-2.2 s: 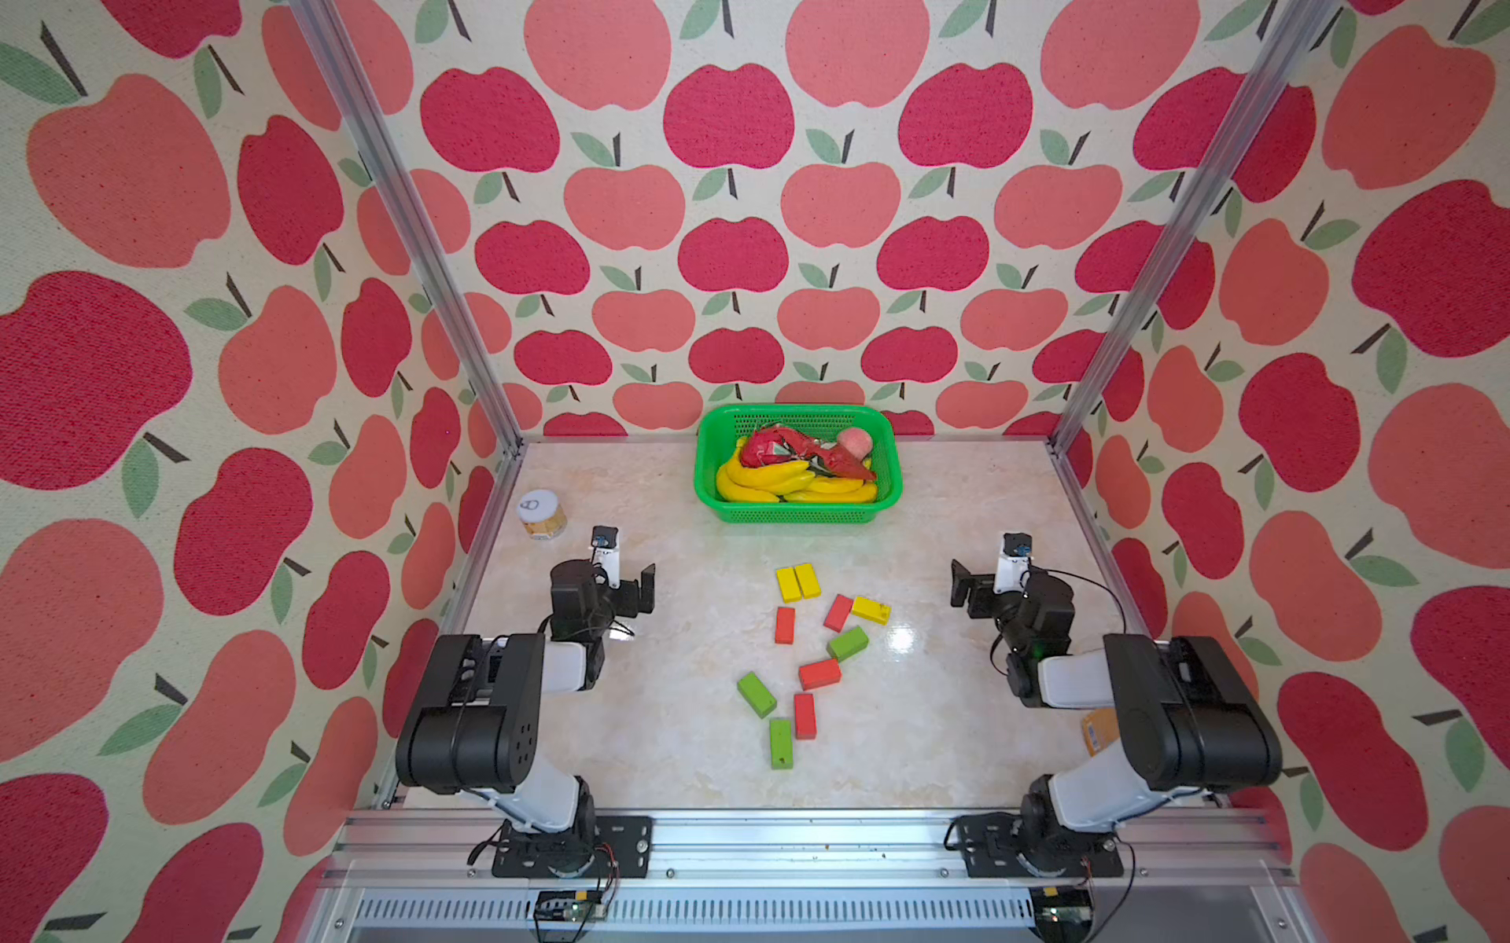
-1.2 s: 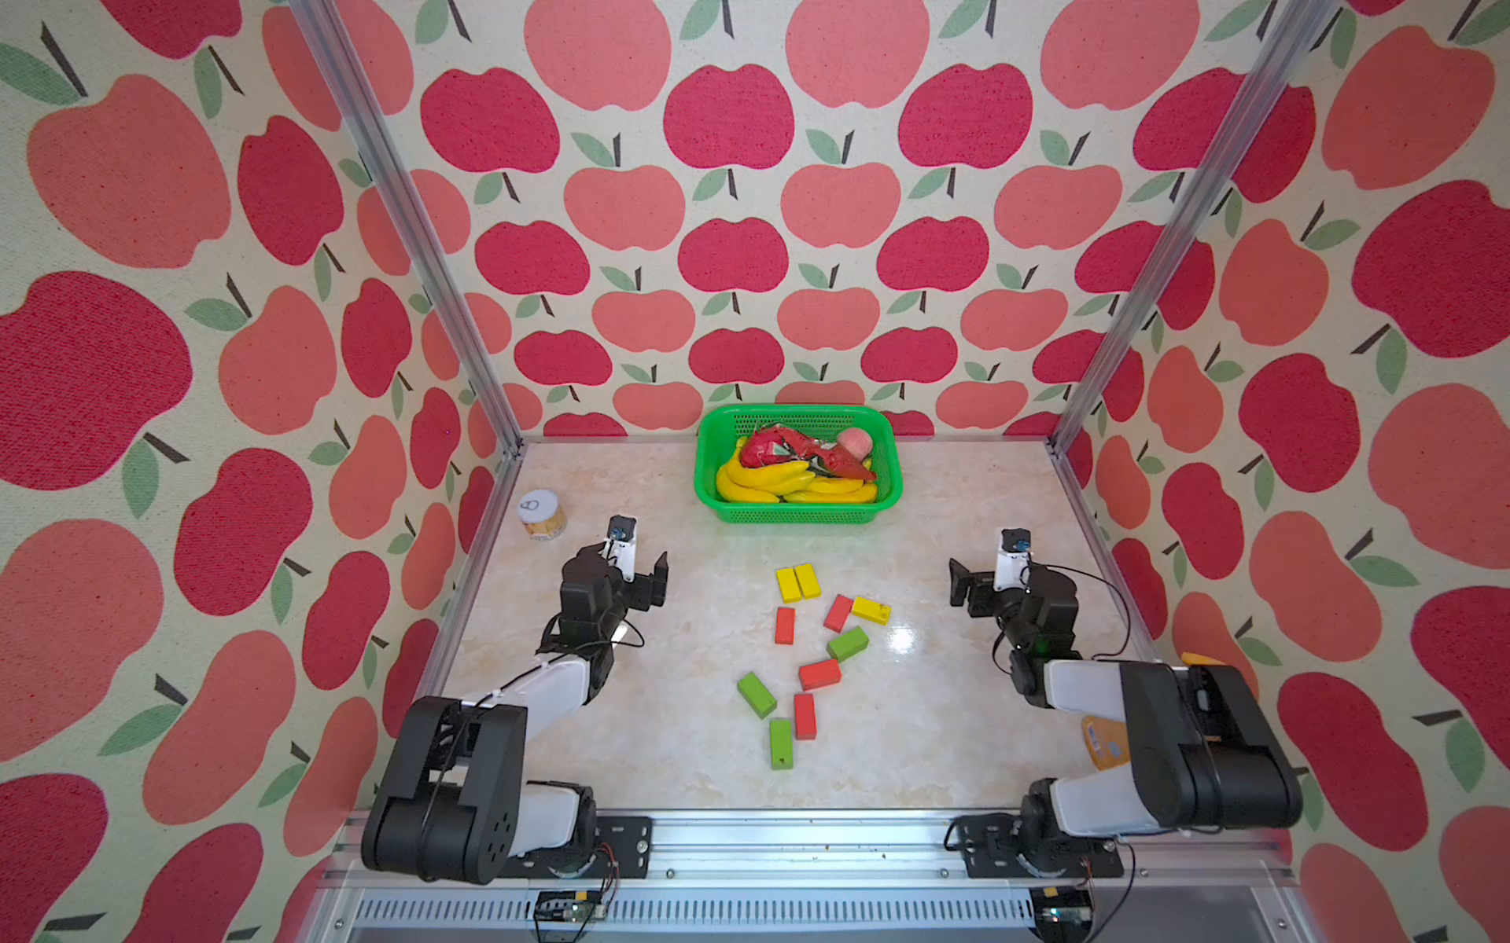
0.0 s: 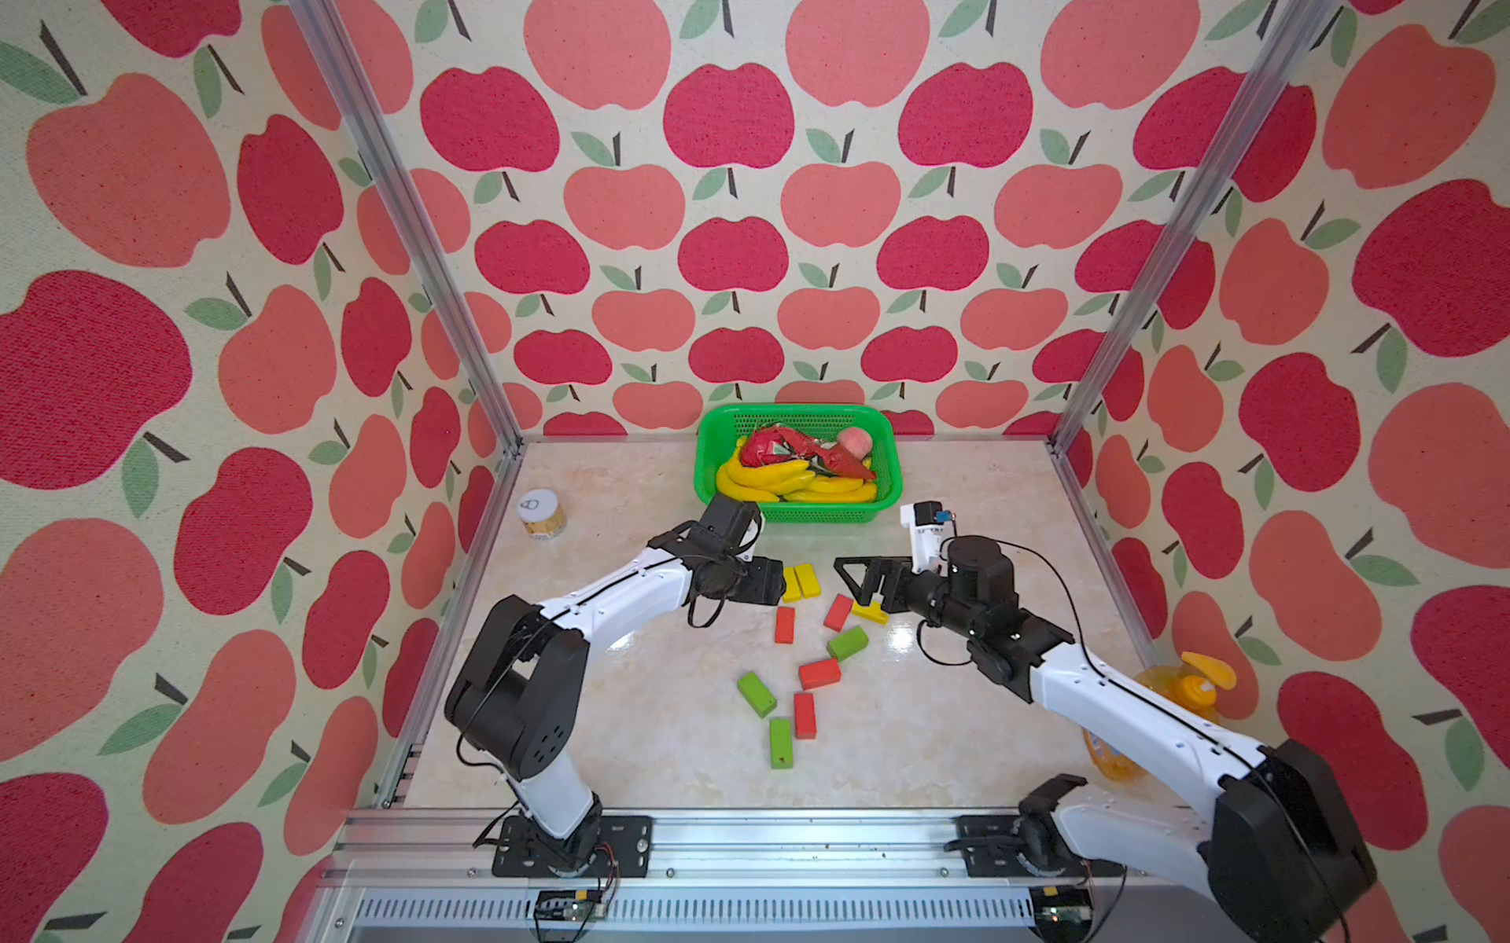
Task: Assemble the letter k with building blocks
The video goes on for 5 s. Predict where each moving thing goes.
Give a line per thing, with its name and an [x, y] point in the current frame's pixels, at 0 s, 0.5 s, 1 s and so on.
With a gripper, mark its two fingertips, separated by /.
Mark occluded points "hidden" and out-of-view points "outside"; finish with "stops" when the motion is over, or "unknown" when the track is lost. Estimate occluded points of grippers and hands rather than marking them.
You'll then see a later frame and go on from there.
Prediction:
yellow block: [788, 582] hidden hidden [788, 582] [788, 582] [788, 582] [783, 583] [772, 586] [726, 595] hidden hidden
robot's left gripper: [745, 585]/[786, 589] [770, 591]/[808, 594] [765, 588]/[798, 589] [767, 586]/[799, 586] [768, 584]/[800, 584] [770, 585]/[799, 585] [771, 586]/[792, 586] [762, 588]/[779, 589] [713, 596]/[730, 596] [682, 598]/[700, 598] [682, 619]/[700, 619]
robot's right gripper: [836, 562]/[875, 563] [817, 575]/[846, 579] [826, 564]/[852, 573] [828, 563]/[854, 572] [829, 563]/[855, 573] [829, 562]/[855, 573] [829, 562]/[855, 573] [830, 562]/[855, 573] [827, 564]/[852, 578] [807, 596]/[829, 613] [786, 614]/[806, 633]

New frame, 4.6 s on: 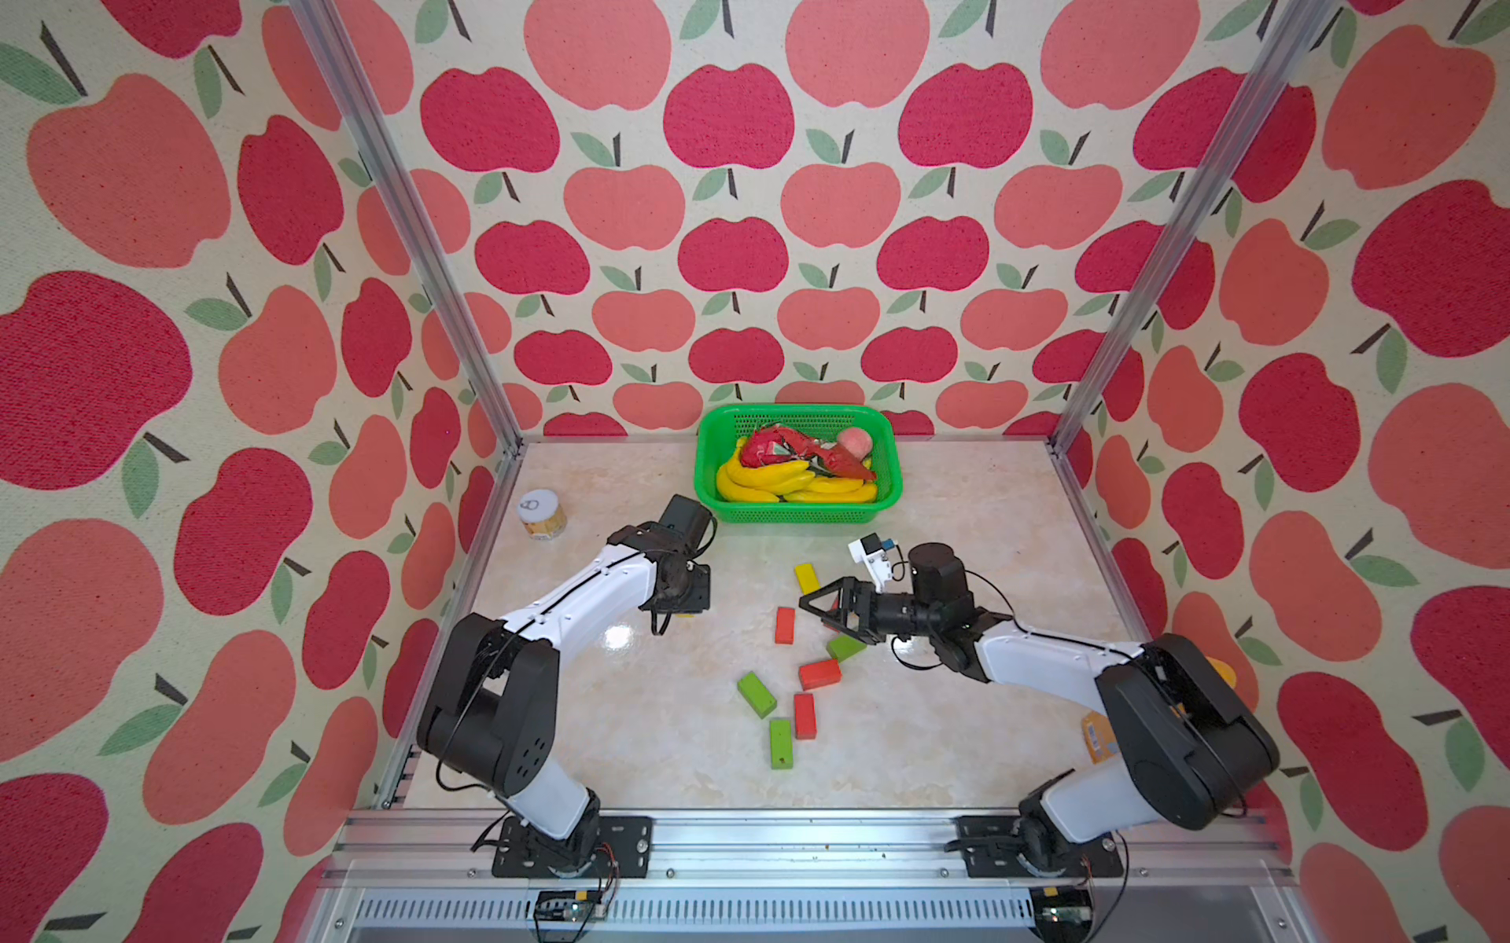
robot's left gripper: [678, 602]/[696, 602] [684, 620]/[701, 620] [690, 605]/[707, 605] [692, 595]/[709, 596] [690, 595]/[706, 595] [689, 590]/[708, 590] [685, 587]/[704, 587] [678, 585]/[707, 584] [676, 583]/[706, 581] [698, 566]/[741, 567] [732, 574]/[772, 572]
robot's right gripper: [800, 602]/[821, 618] [785, 612]/[805, 631] [783, 612]/[802, 631] [784, 613]/[805, 630] [785, 612]/[808, 630] [787, 611]/[810, 629] [787, 611]/[810, 629] [787, 611]/[810, 629] [789, 609]/[812, 627] [803, 593]/[824, 612] [851, 562]/[870, 585]

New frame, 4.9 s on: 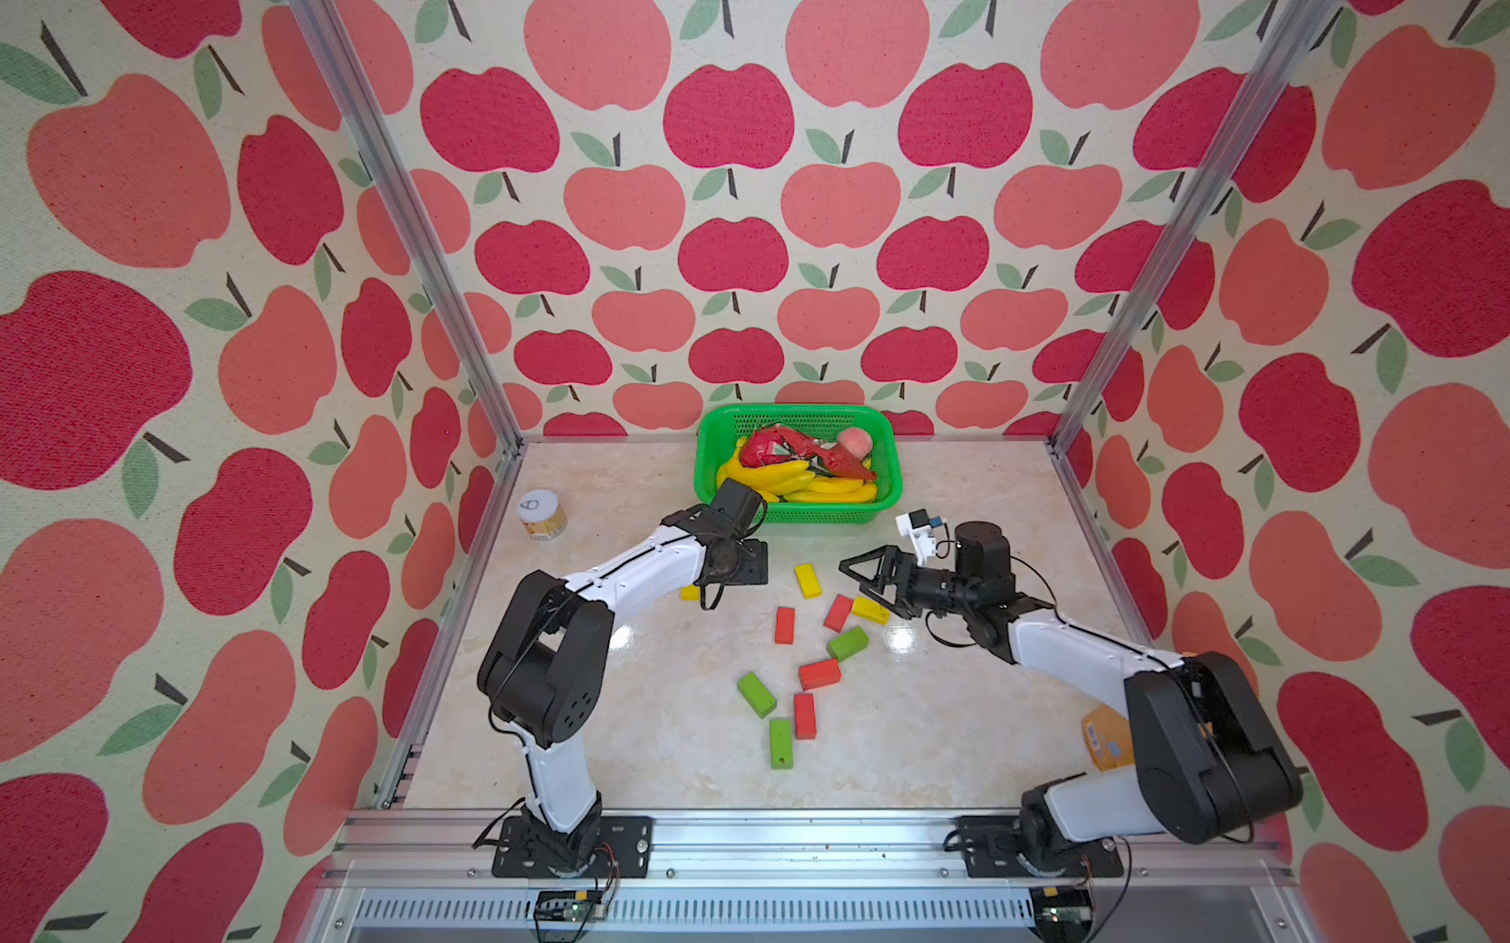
yellow block: [807, 580] [807, 580] hidden hidden hidden hidden hidden hidden hidden [689, 625] [689, 615]
robot's left gripper: [721, 571]/[762, 570] [779, 577]/[815, 576] [791, 579]/[824, 576] [788, 581]/[812, 579] [789, 581]/[805, 581] [768, 586]/[784, 588] [729, 592]/[746, 594] [692, 618]/[710, 619] stops
robot's right gripper: [842, 565]/[861, 587] [863, 566]/[881, 592] [865, 563]/[882, 588] [864, 564]/[881, 591] [864, 564]/[880, 590] [856, 571]/[872, 599] [838, 585]/[855, 612] [815, 596]/[832, 621] [797, 602]/[814, 625] stops

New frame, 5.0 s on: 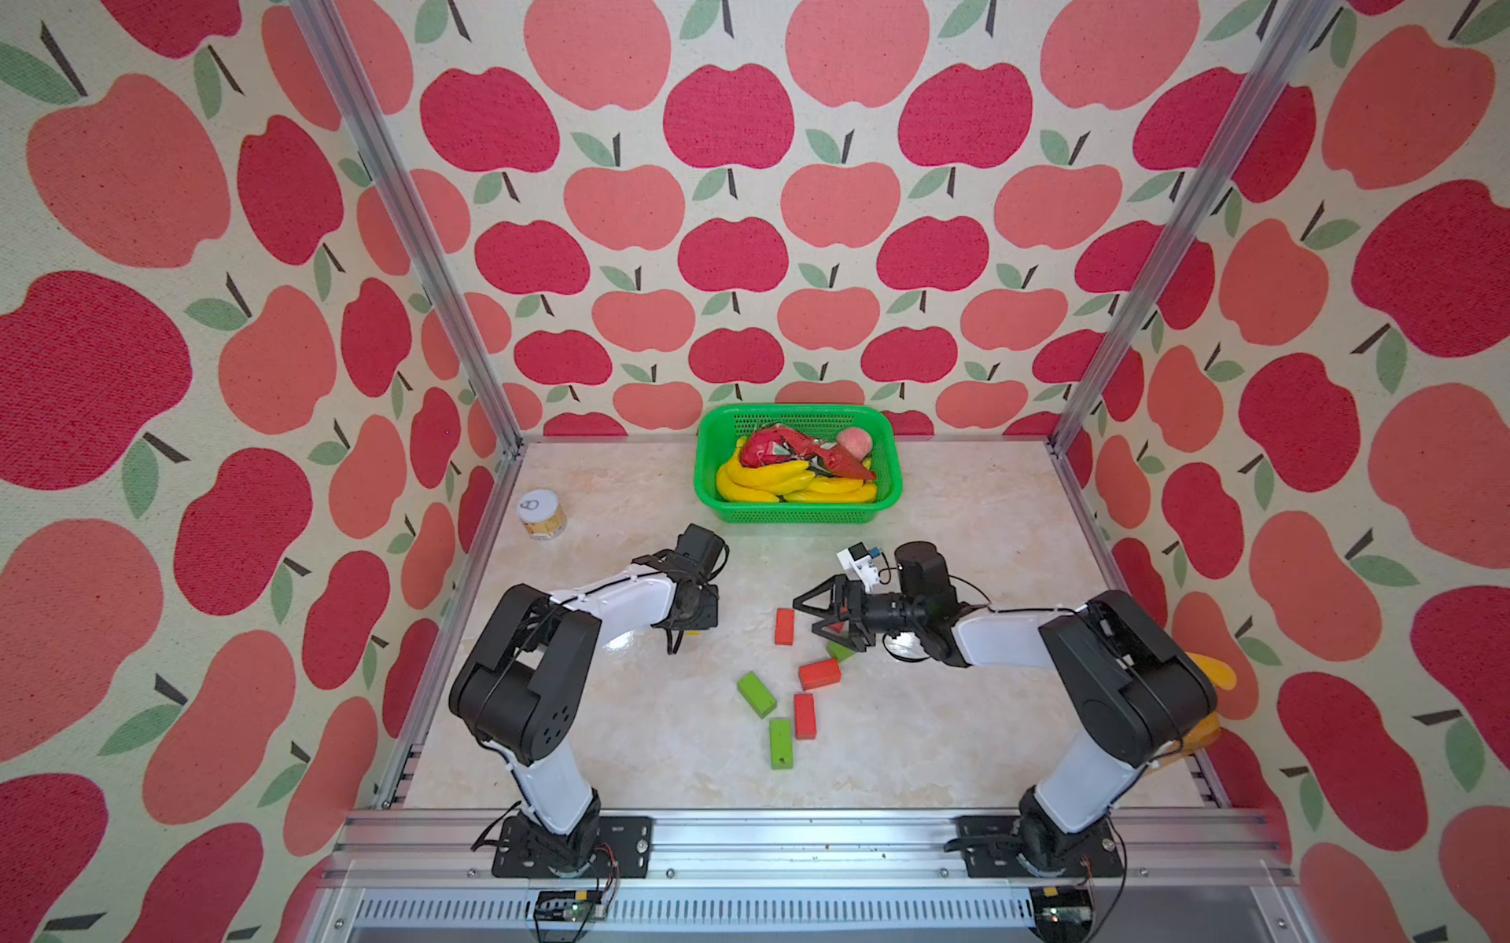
robot's left gripper: [684, 616]/[700, 616] [680, 614]/[696, 613] [679, 614]/[699, 614] [674, 615]/[703, 615] [672, 615]/[704, 614] [691, 597]/[725, 600] [741, 593]/[776, 598] [772, 609]/[805, 615] [770, 617]/[801, 622] [773, 624]/[796, 628] [768, 627]/[785, 630]
robot's right gripper: [794, 604]/[812, 629] [794, 605]/[812, 630] [794, 605]/[812, 630] [794, 605]/[812, 630] [794, 605]/[812, 630] [804, 595]/[821, 621] [858, 565]/[873, 597] [878, 567]/[894, 603] [877, 568]/[893, 604] [875, 569]/[890, 605] [866, 575]/[881, 611]

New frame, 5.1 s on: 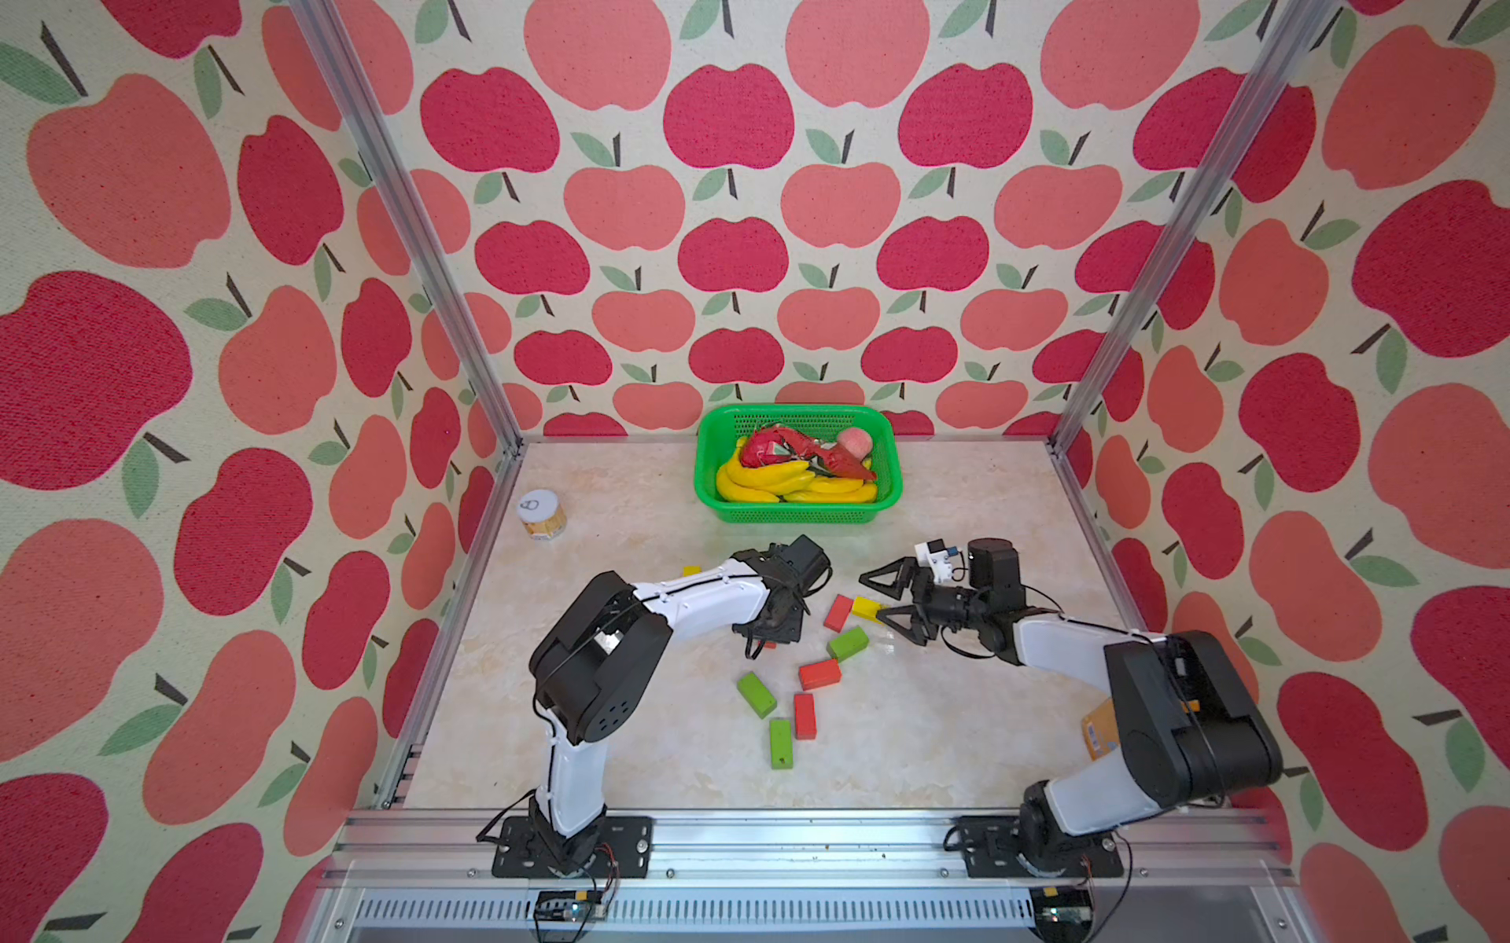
red block: [771, 629] [737, 641] [706, 653] [675, 665] [676, 667] [679, 663] [682, 656] stops
robot's left gripper: [760, 627]/[778, 629] [716, 627]/[735, 628] [688, 646]/[707, 647] [669, 660]/[688, 660] [670, 657]/[688, 658] [674, 657]/[692, 658] [675, 652]/[693, 652] [675, 648]/[693, 648] [676, 646]/[694, 647] [671, 647]/[700, 647] [671, 637]/[702, 638]
robot's right gripper: [860, 579]/[876, 614] [832, 585]/[850, 617] [828, 588]/[846, 620] [827, 589]/[844, 620] [817, 593]/[833, 622] [796, 602]/[813, 629] stops

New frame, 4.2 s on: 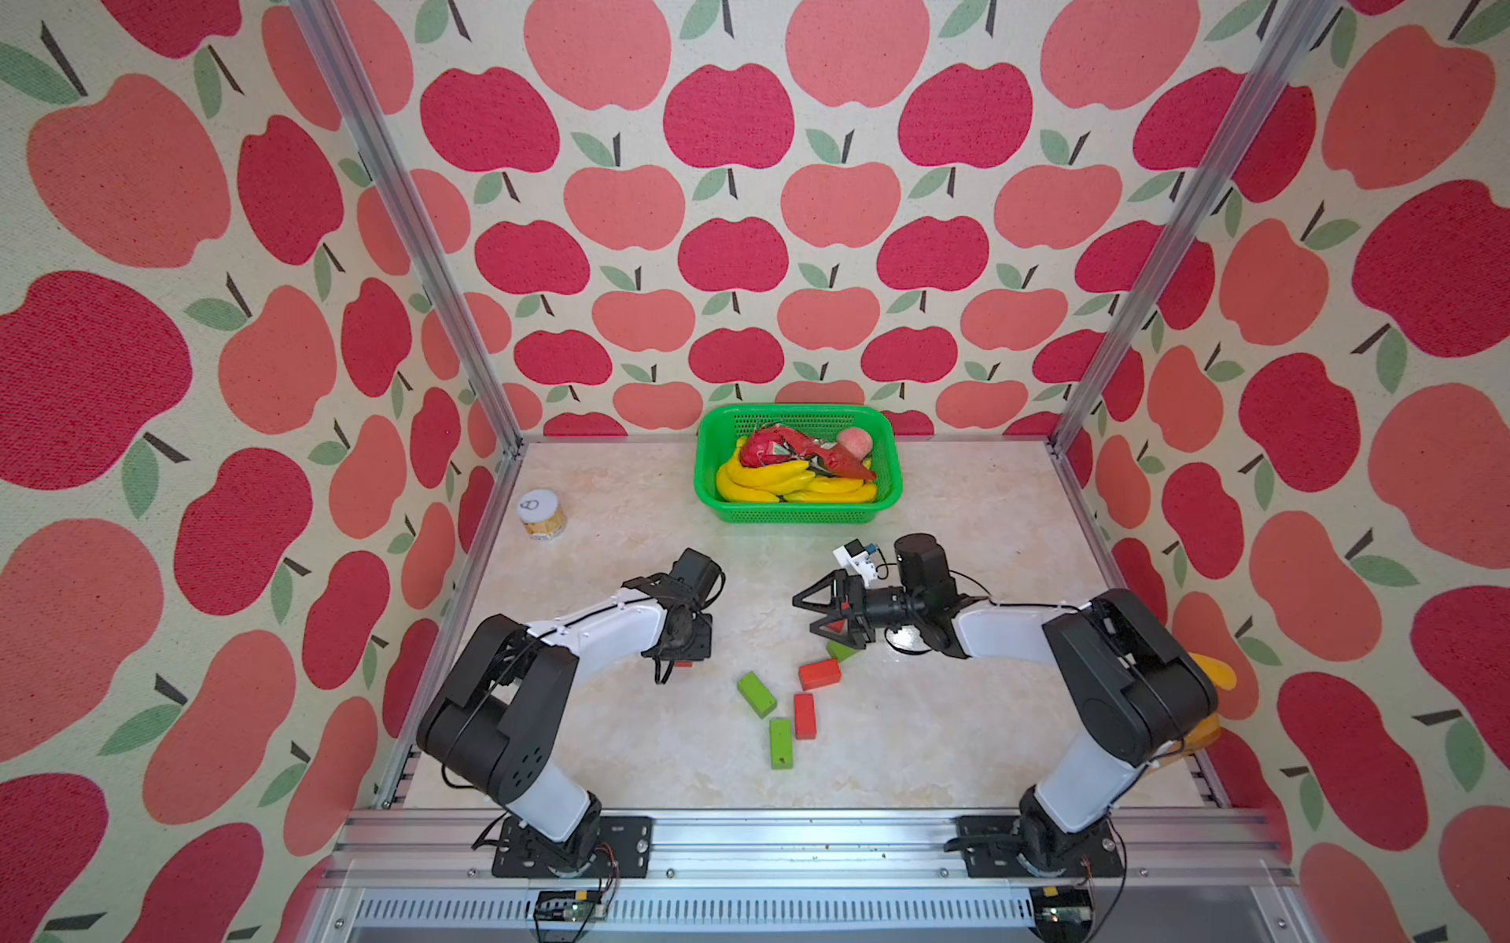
robot's left gripper: [675, 647]/[695, 647] [671, 647]/[701, 647] [670, 634]/[702, 635] [677, 627]/[711, 629] [741, 610]/[775, 618] [808, 607]/[840, 619] [827, 611]/[859, 624] [826, 616]/[846, 624] [781, 613]/[798, 619] [747, 611]/[763, 620] [737, 611]/[751, 621]
robot's right gripper: [794, 602]/[810, 628] [794, 601]/[810, 628] [794, 602]/[810, 628] [798, 599]/[815, 626] [864, 573]/[878, 608] [889, 562]/[901, 596] [891, 563]/[904, 597] [888, 564]/[901, 599] [884, 567]/[897, 603] stops

